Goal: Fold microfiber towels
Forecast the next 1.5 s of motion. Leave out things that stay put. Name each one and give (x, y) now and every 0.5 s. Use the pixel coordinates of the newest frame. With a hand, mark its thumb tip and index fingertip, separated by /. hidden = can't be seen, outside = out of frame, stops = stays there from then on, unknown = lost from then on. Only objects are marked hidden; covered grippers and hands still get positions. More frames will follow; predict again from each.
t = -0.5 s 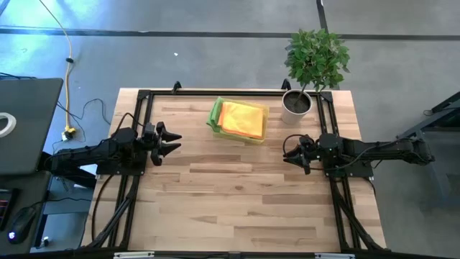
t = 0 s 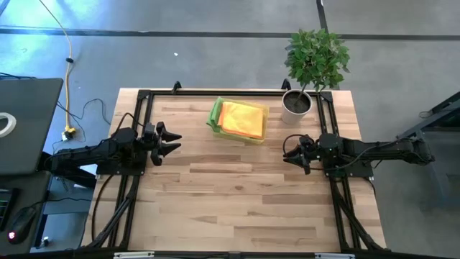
human hand: outside (7, 222)/(22, 219) (5, 227)/(20, 217) (3, 231)/(19, 215)

